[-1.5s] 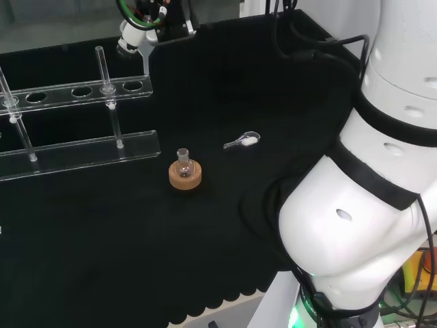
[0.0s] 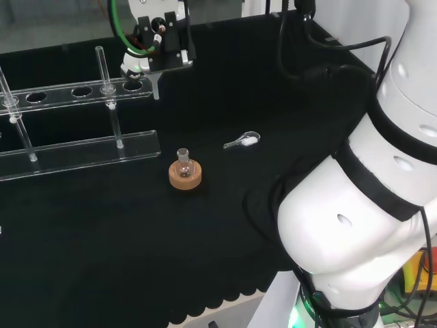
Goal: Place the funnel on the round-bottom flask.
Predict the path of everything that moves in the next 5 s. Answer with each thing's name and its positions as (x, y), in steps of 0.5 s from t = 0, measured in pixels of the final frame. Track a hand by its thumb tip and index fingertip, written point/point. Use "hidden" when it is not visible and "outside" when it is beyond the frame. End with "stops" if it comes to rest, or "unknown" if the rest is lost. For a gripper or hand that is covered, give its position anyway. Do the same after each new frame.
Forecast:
translucent plastic funnel: (150, 70) (155, 74) (160, 79) (166, 91) (173, 110) (175, 115) (171, 112) (169, 117) (168, 122) (172, 127) (178, 127)
white and black robot hand: (128, 76)/(164, 62) (132, 82)/(169, 68) (137, 88)/(174, 74) (143, 103)/(179, 87) (152, 125)/(186, 105) (156, 130)/(190, 109) (153, 125)/(185, 106) (151, 128)/(183, 110) (151, 133)/(183, 115) (155, 136)/(186, 119) (160, 137)/(192, 120)

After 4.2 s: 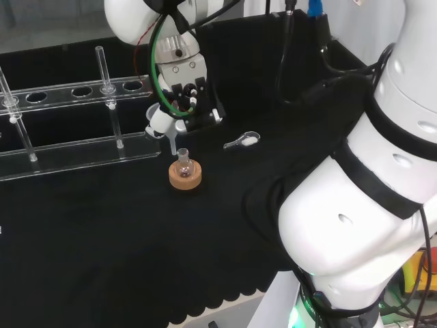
translucent plastic funnel: (168, 124) (175, 128) (180, 126) (180, 123) (178, 120) (175, 123) (175, 125) (175, 126) (177, 129) (179, 131) (181, 133)
white and black robot hand: (151, 135)/(182, 117) (158, 137)/(189, 121) (161, 136)/(193, 120) (161, 133)/(194, 117) (158, 131)/(191, 115) (156, 133)/(189, 117) (156, 135)/(189, 119) (155, 137)/(189, 121) (157, 139)/(191, 124) (160, 140)/(193, 126) (162, 142)/(195, 127)

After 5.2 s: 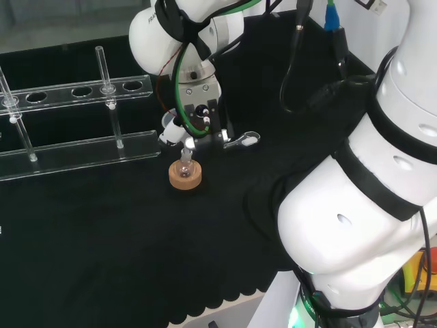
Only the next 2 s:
translucent plastic funnel: (182, 133) (183, 136) (183, 140) stops
white and black robot hand: (163, 142)/(196, 128) (159, 141)/(197, 130) (156, 139)/(199, 132) (152, 132)/(201, 127) (146, 117)/(204, 113)

